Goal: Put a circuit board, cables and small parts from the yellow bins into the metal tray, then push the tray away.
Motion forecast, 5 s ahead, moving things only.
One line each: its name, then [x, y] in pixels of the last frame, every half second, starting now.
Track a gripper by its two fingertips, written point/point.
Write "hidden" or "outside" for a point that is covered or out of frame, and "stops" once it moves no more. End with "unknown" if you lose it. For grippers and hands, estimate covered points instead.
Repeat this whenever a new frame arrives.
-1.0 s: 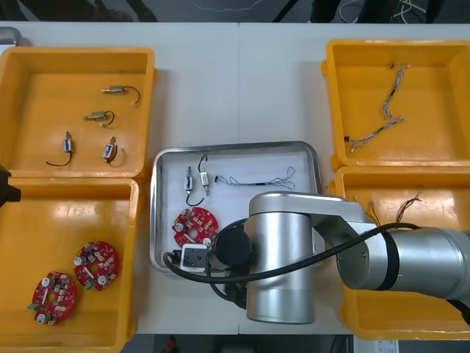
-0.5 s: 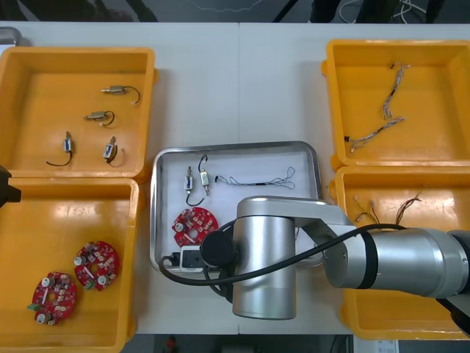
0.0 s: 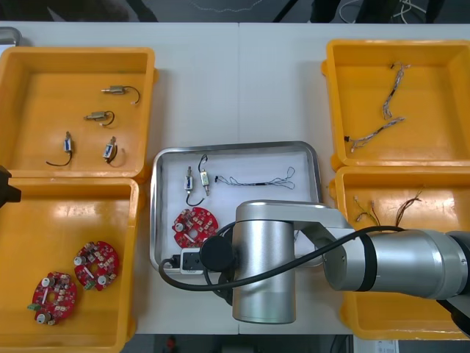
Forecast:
metal tray with electronic parts: [236, 207] [237, 204] [238, 201] [235, 182] [239, 155] [239, 130] [236, 111] [236, 97] [236, 82] stops
right gripper: [234, 277]/[242, 277] [234, 273]/[242, 273] [234, 269]/[242, 269] [231, 250]/[239, 250] [231, 219]/[238, 219] [228, 189]/[235, 189] [227, 168]/[234, 168] [230, 154]/[238, 155] [234, 140]/[241, 142] [234, 146]/[242, 147] [234, 156]/[242, 158]

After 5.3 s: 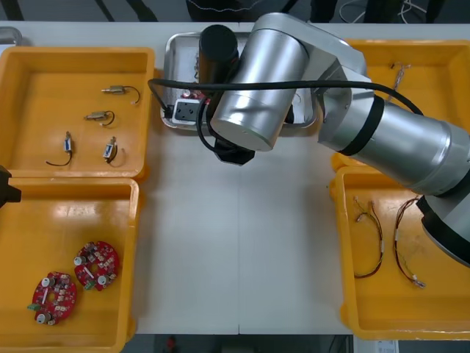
right gripper: [234, 162]/[242, 164] [273, 157]/[279, 162] [312, 153]/[317, 161] [363, 161]/[366, 170] [417, 178]/[418, 187] [435, 181]/[436, 191] [440, 183]/[440, 193] [441, 187]/[442, 196] stops

